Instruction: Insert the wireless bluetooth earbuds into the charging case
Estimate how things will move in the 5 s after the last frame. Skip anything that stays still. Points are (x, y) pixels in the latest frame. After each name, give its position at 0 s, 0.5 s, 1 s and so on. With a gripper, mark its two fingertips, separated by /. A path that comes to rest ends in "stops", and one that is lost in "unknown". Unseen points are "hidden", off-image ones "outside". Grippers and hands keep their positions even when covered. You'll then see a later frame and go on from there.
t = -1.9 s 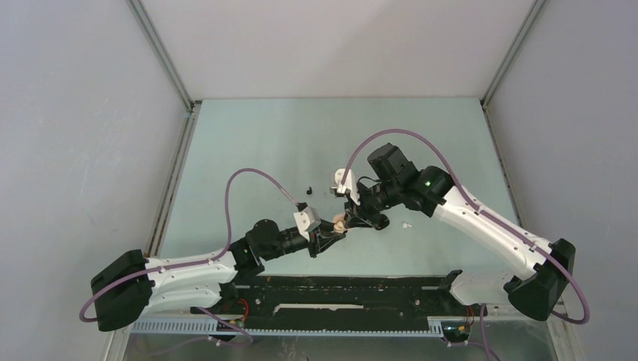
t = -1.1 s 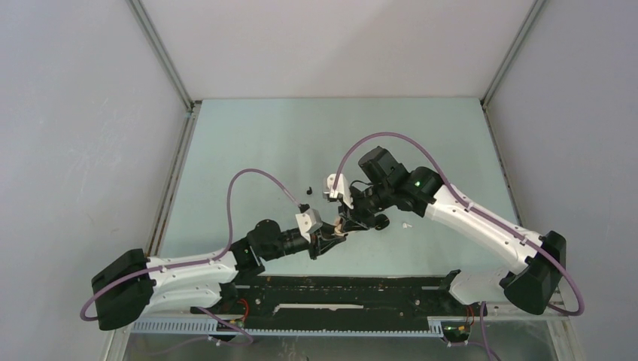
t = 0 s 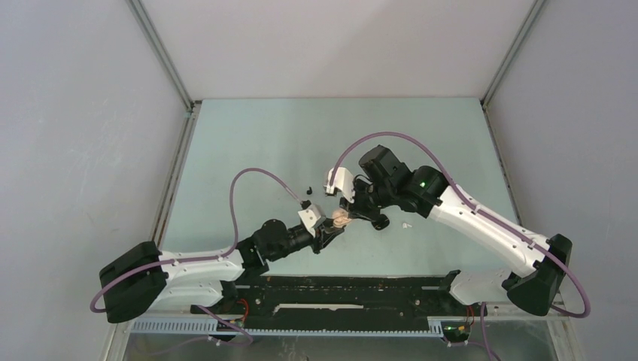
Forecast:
beige charging case: (340, 217) (338, 217) (337, 217) (337, 219) (339, 222) (340, 225) (343, 228) (342, 228) (341, 226) (339, 224) (305, 207)
beige earbud: (341, 220) (339, 220) (338, 220) (338, 222) (339, 225) (340, 228) (343, 230) (342, 230) (341, 229) (339, 227) (306, 210)
robot's left gripper: (341, 223)/(344, 228) (338, 223)/(341, 227) (337, 224)/(340, 228) (337, 225)/(340, 229) (339, 224)/(342, 229) (340, 230)/(342, 235) (342, 233)/(344, 238) (342, 232)/(344, 237) (341, 232)/(344, 236) (341, 230)/(343, 235) (317, 214)/(321, 217)
robot's right gripper: (349, 215)/(350, 211) (350, 216)/(351, 212) (349, 217)/(350, 213) (347, 217)/(348, 213) (342, 208)/(347, 195) (368, 217)/(370, 211) (357, 215)/(359, 209) (352, 223)/(353, 217) (352, 230)/(352, 223) (356, 228)/(356, 219) (353, 209)/(354, 203)

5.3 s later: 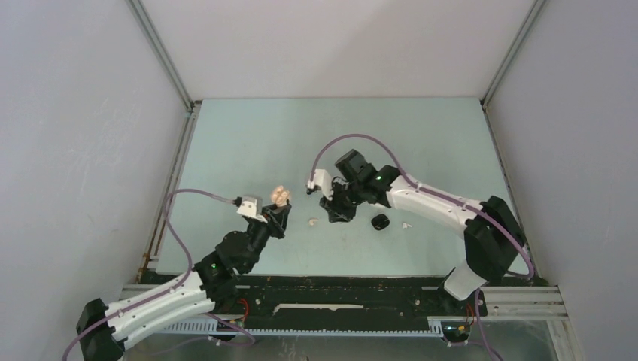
beige charging case: (280, 195) (263, 200) (257, 202) (257, 202) (258, 202) (261, 202) (290, 210) (327, 221) hidden (338, 232) (338, 232)
beige earbud: (282, 197) (265, 202) (259, 204) (259, 204) (260, 204) (263, 204) hidden hidden hidden (342, 233) (342, 233)
beige earbud: (312, 221) hidden hidden hidden hidden hidden hidden (324, 235) (321, 232) (322, 226) (323, 226)
robot's left gripper: (285, 203)/(289, 204) (265, 207)/(270, 207) (262, 208)/(267, 208) (262, 208)/(267, 208) (263, 208)/(267, 208) (264, 208)/(269, 208) (296, 213)/(300, 215) (333, 228)/(335, 232) (339, 235)/(340, 240) stops
robot's right gripper: (330, 220)/(331, 215) (308, 225)/(310, 218) (306, 224)/(308, 218) (309, 226)/(311, 219) (310, 226)/(312, 219) (313, 226)/(314, 222) (332, 218)/(331, 213) (324, 239)/(321, 235) (320, 238)/(317, 233) (322, 232)/(320, 227) (323, 230)/(320, 226)

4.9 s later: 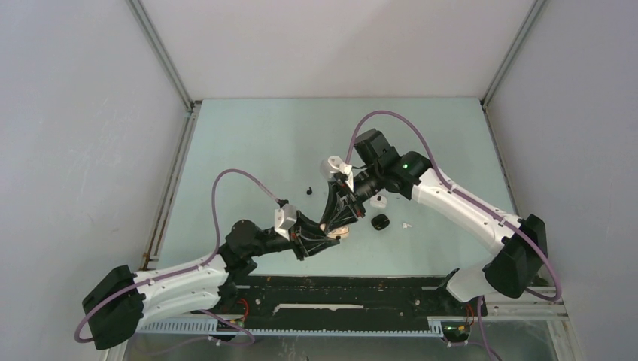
beige charging case: (338, 232) (338, 232) (338, 232) (336, 233) (335, 233) (334, 232) (327, 224) (294, 201) (267, 193) (242, 193) (226, 192)
beige earbud: (342, 233) (342, 233) (342, 233) (340, 234) (339, 234) (338, 234) (332, 226) (298, 201) (271, 191) (246, 191) (230, 190)
beige earbud: (323, 226) (323, 226) (325, 229) (322, 230) (321, 231) (321, 232) (323, 229) (300, 234) (293, 235) stops
robot's left gripper: (338, 233)/(339, 239) (338, 233)/(339, 239) (338, 234)/(339, 239) (337, 235)/(337, 241) (335, 235)/(336, 240) (334, 234)/(335, 239) (332, 227)/(334, 232) (300, 204)/(304, 206) (274, 201)/(279, 202) (246, 199)/(251, 198) (232, 197)/(237, 196)
robot's right gripper: (323, 230)/(320, 226) (323, 231)/(320, 227) (325, 233)/(322, 229) (322, 235)/(320, 230) (322, 233)/(320, 229) (323, 233)/(319, 226) (330, 224)/(325, 214) (340, 209)/(341, 203) (317, 226)/(317, 223) (301, 222)/(301, 216) (297, 234)/(295, 227)

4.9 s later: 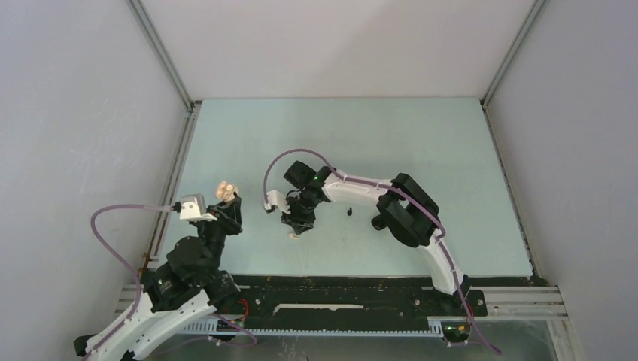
beige charging case: (226, 191) (225, 192) (223, 192) (223, 192) (222, 192) (222, 192) (222, 192) (222, 192) (234, 193) (288, 196) (324, 210)
beige earbud: (230, 189) (229, 190) (227, 190) (227, 190) (226, 190) (226, 190) (226, 190) (226, 190) (238, 191) (287, 194) hidden
beige earbud: (293, 235) hidden (295, 240) (294, 243) (293, 244) (293, 244) hidden hidden hidden (339, 213) hidden
robot's left gripper: (233, 197)/(238, 196) (231, 198)/(236, 198) (230, 198)/(236, 198) (229, 198)/(235, 198) (229, 198)/(234, 197) (229, 198)/(234, 197) (228, 198)/(234, 197) (228, 198)/(233, 198) (237, 198)/(242, 197) (292, 202)/(296, 204) (330, 215)/(332, 219)
robot's right gripper: (297, 233)/(296, 226) (292, 240)/(291, 234) (296, 239)/(294, 233) (293, 238)/(291, 231) (294, 240)/(292, 233) (296, 246)/(293, 239) (293, 250)/(291, 245) (291, 250)/(290, 246) (312, 244)/(311, 241) (342, 205)/(342, 200) (329, 197)/(329, 192)

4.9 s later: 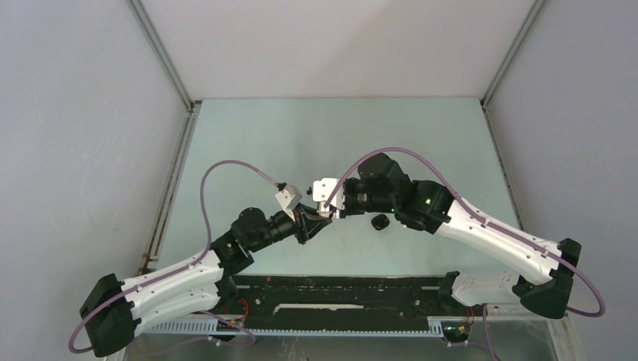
beige charging case: (324, 210) hidden hidden hidden hidden hidden hidden (339, 209) (344, 220) (343, 213) (333, 201)
beige earbud: hidden hidden hidden hidden hidden hidden hidden (344, 211) (349, 224) hidden hidden
beige earbud: hidden hidden hidden hidden hidden hidden hidden (334, 212) (340, 225) hidden hidden
robot's left gripper: (328, 214)/(331, 218) (335, 213)/(338, 217) (337, 212)/(339, 215) (336, 210)/(338, 213) (334, 208)/(336, 212) (330, 208)/(332, 211) (329, 209)/(332, 213) (338, 215)/(340, 220) (345, 229)/(346, 234) (343, 219)/(345, 223) (328, 205)/(332, 206)
robot's right gripper: (331, 197)/(331, 192) (324, 194)/(324, 189) (326, 192)/(326, 187) (330, 198)/(330, 193) (327, 198)/(326, 193) (323, 201)/(322, 196) (332, 213)/(330, 191) (356, 210)/(356, 179) (353, 236)/(346, 209) (365, 246)/(357, 217) (376, 217)/(386, 192)

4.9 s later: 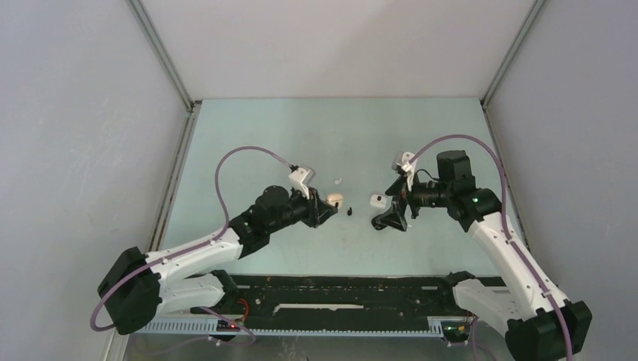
beige charging case: (335, 199) (315, 209) (311, 215) (309, 218) (309, 218) (309, 218) (309, 218) (309, 218) (309, 218) (309, 218) hidden
robot's left gripper: (332, 207)/(336, 208) (315, 216)/(319, 216) (310, 223)/(314, 222) (294, 228)/(304, 226) (290, 211)/(308, 214) (295, 223)/(312, 225) (307, 227)/(322, 232) stops
robot's right gripper: (376, 219)/(384, 194) (378, 206)/(393, 181) (374, 210)/(388, 183) (379, 204)/(395, 181) (389, 206)/(406, 189) (385, 196)/(397, 185) (374, 210)/(384, 200) (365, 220)/(372, 209) (369, 200)/(380, 186) (368, 210)/(378, 196) (371, 212)/(377, 203)

